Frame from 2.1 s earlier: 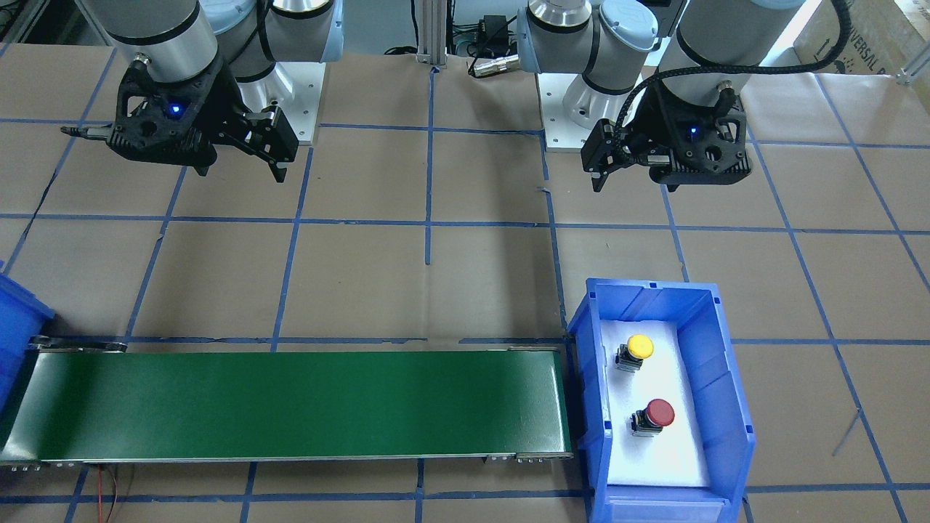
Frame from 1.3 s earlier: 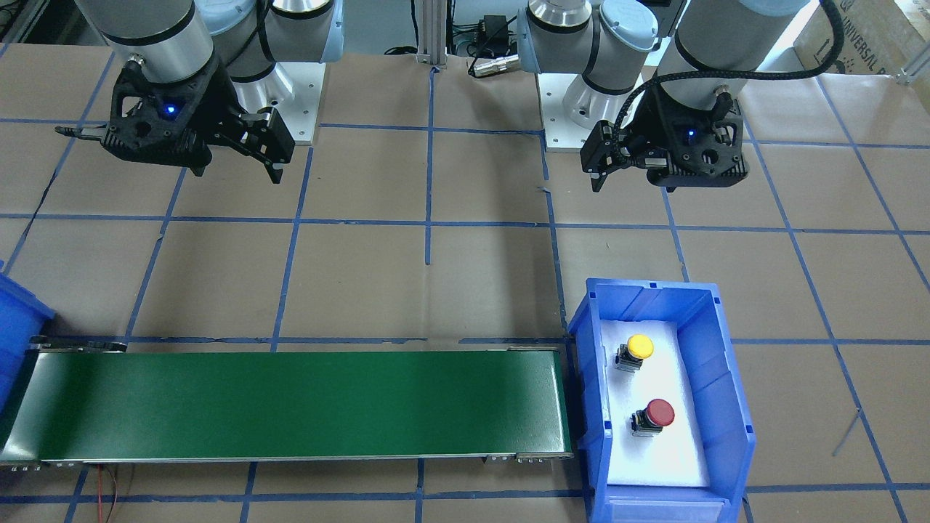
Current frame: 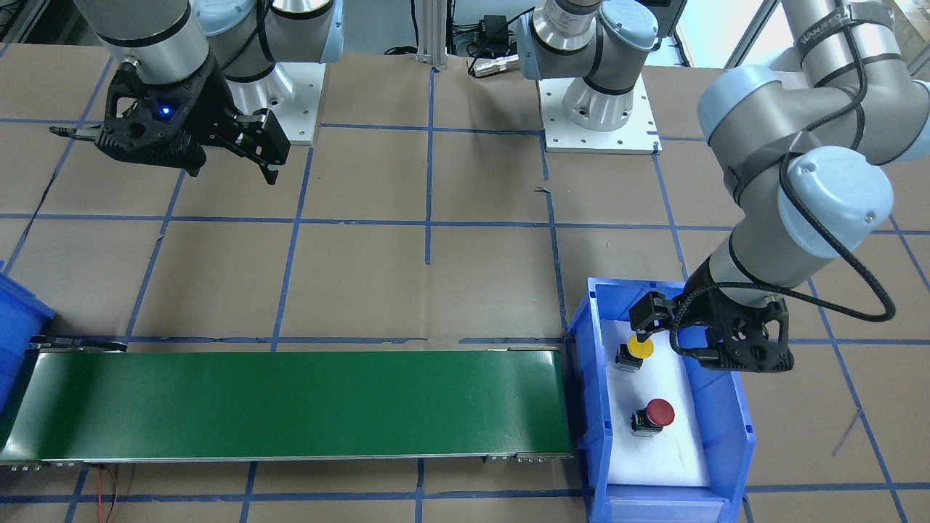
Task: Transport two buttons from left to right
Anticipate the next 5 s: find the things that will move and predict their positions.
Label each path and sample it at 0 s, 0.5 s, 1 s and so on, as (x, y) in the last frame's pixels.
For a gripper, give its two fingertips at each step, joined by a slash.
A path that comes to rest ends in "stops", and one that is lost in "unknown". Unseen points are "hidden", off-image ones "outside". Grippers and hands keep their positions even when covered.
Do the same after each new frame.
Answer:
yellow push button: (635, 352) (635, 352) (635, 352) (635, 352) (635, 352) (638, 354) (635, 354) (614, 347) (589, 354) (559, 384) (550, 386)
robot's left gripper: (702, 339)/(639, 336) (685, 354)/(629, 355) (676, 350)/(623, 353) (668, 347)/(618, 351) (661, 344)/(616, 350) (646, 347)/(619, 352) (663, 347)/(639, 352) (658, 336)/(630, 338) (596, 353)/(567, 356) (568, 381)/(541, 387) (561, 391)/(535, 398)

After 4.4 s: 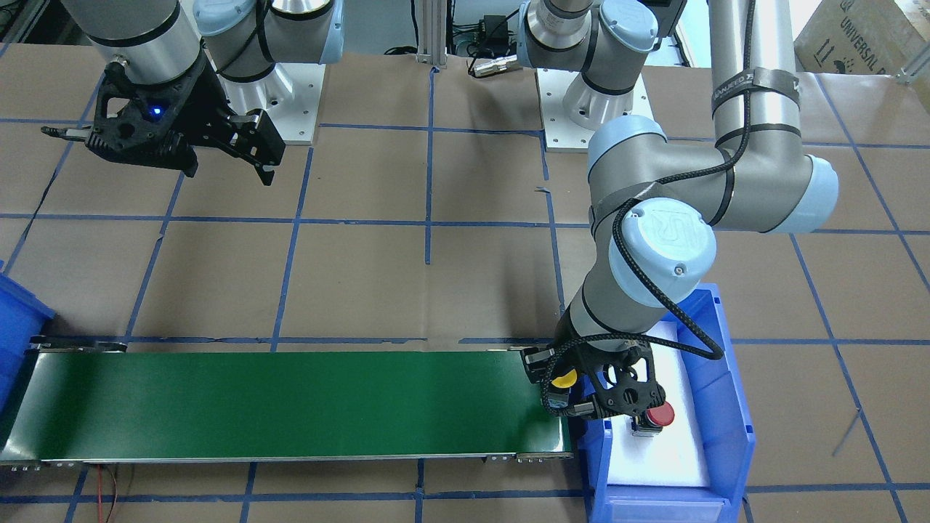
yellow push button: (561, 384) (552, 385) (543, 387) (532, 386) (520, 384) (511, 384) (502, 384) (492, 384) (482, 384) (472, 384) (462, 384)
red push button: (654, 417) (654, 417) (654, 417) (654, 417) (654, 417) (654, 417) (654, 417) (654, 417) (656, 417) (658, 411) (659, 379)
robot's left gripper: (570, 378)/(544, 384) (562, 391)/(536, 398) (560, 387)/(528, 392) (577, 379)/(517, 390) (630, 390)/(566, 397) (695, 411)/(635, 418) (691, 398)/(637, 405) (683, 409)/(634, 414) (674, 417)/(633, 420) (671, 417)/(646, 420) (677, 380)/(652, 385)

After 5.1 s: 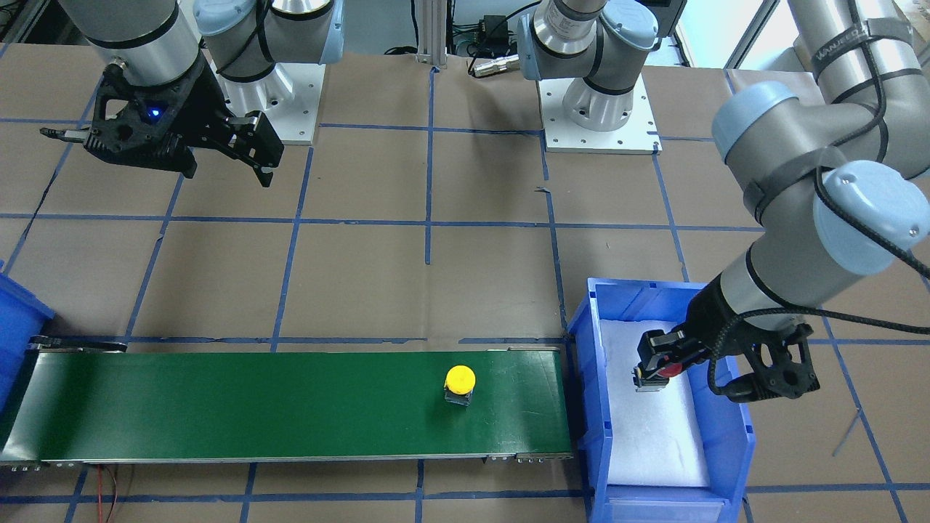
yellow push button: (459, 384) (450, 384) (440, 384) (430, 385) (420, 385) (411, 385) (401, 385) (391, 385) (381, 385) (372, 385) (363, 385)
red push button: (660, 370) (596, 372) (533, 373) (539, 384) (536, 387) (526, 386) (516, 385) (506, 385) (497, 385) (488, 385) (479, 385)
robot's left gripper: (668, 370)/(643, 374) (576, 361)/(549, 366) (543, 372)/(517, 376) (551, 384)/(525, 388) (549, 385)/(522, 389) (568, 379)/(511, 388) (589, 321)/(526, 329) (626, 237)/(559, 249) (633, 204)/(566, 216) (632, 217)/(564, 224) (631, 219)/(564, 226)

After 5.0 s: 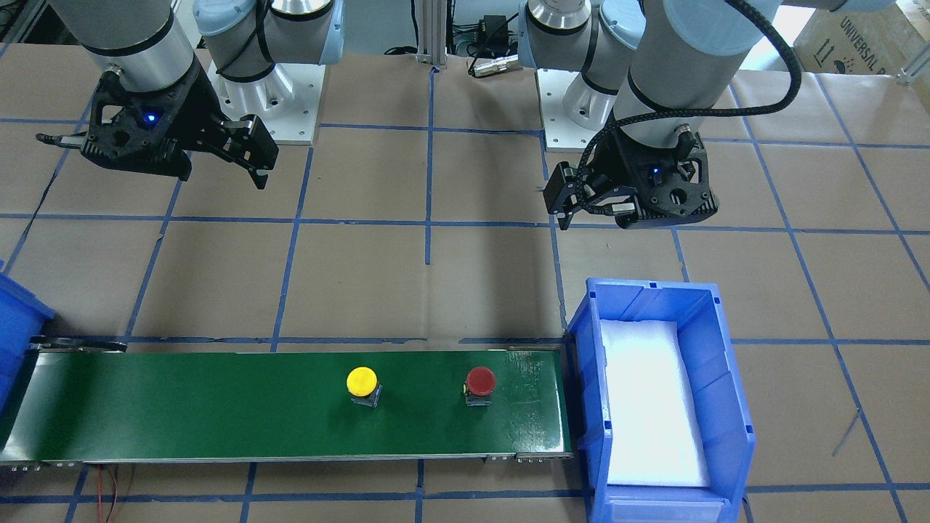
yellow push button: (363, 385) (353, 386) (343, 386) (334, 386) (324, 386) (314, 386) (305, 386) (295, 386) (286, 386) (276, 386) (266, 386)
red push button: (480, 385) (470, 385) (461, 385) (451, 386) (442, 386) (432, 386) (424, 386) (414, 386) (404, 386) (394, 386) (385, 387)
robot's left gripper: (631, 219)/(564, 226) (632, 219)/(564, 227) (633, 219)/(565, 227) (636, 213)/(567, 221) (675, 212)/(608, 223) (686, 200)/(619, 208) stops
robot's right gripper: (261, 182)/(192, 175) (261, 182)/(191, 175) (261, 183)/(191, 175) (260, 183)/(190, 176) (259, 183)/(190, 176) (259, 183)/(190, 175) (259, 183)/(190, 175) (251, 190)/(181, 184) (208, 203)/(129, 205) (136, 211)/(56, 226) (102, 239)/(36, 269)

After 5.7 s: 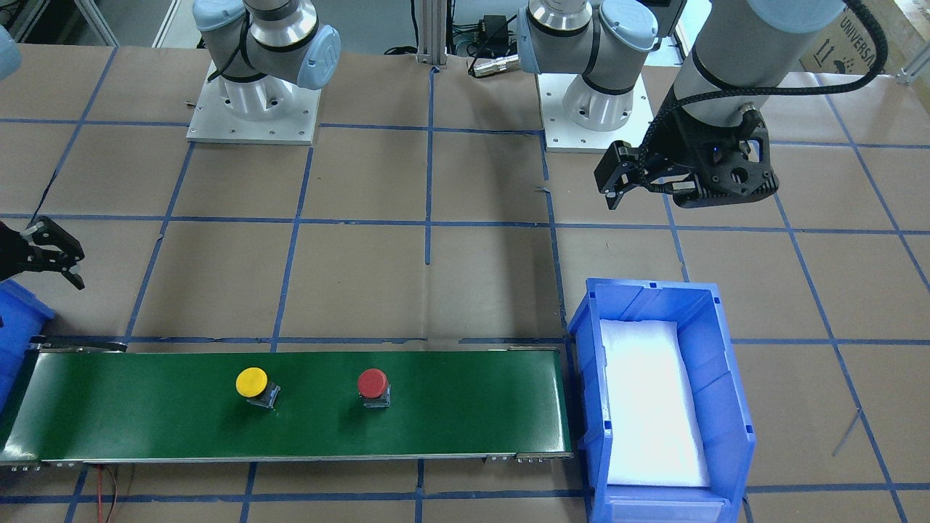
yellow push button: (256, 386) (246, 387) (235, 388) (226, 388) (216, 388) (207, 388) (198, 388) (189, 388) (178, 388) (169, 388) (159, 388)
red push button: (373, 388) (364, 388) (355, 388) (346, 388) (337, 388) (328, 388) (319, 388) (309, 388) (299, 388) (289, 388) (280, 388)
robot's right gripper: (82, 285)/(8, 320) (121, 288)/(56, 328) (124, 285)/(72, 335) (133, 293)/(98, 349) (120, 328)/(88, 386) (119, 339)/(90, 395) (120, 338)/(96, 396) (112, 340)/(87, 398) (102, 338)/(75, 396) (108, 341)/(81, 399) (120, 345)/(92, 403)

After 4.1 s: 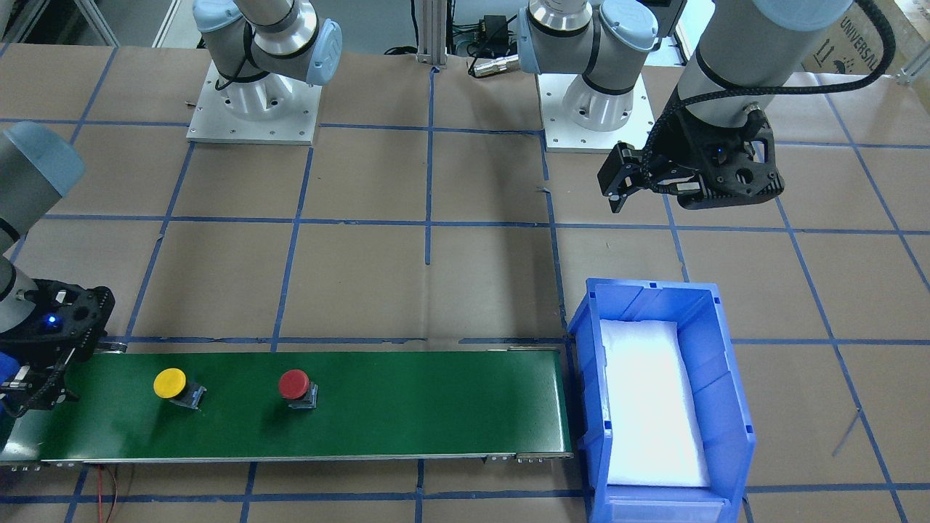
yellow push button: (176, 388) (166, 388) (156, 388) (147, 388) (137, 388) (129, 389) (122, 389) (116, 386) hidden hidden hidden
red push button: (296, 388) (287, 388) (277, 388) (267, 388) (259, 389) (248, 389) (239, 389) (229, 389) (218, 389) (208, 389) (198, 389)
robot's right gripper: (102, 337)/(76, 396) (109, 342)/(82, 401) (122, 345)/(95, 403) (134, 346)/(109, 403) (145, 348)/(122, 406) (143, 354)/(120, 412) (142, 357)/(119, 414) (127, 376)/(118, 400) (5, 392)/outside outside outside

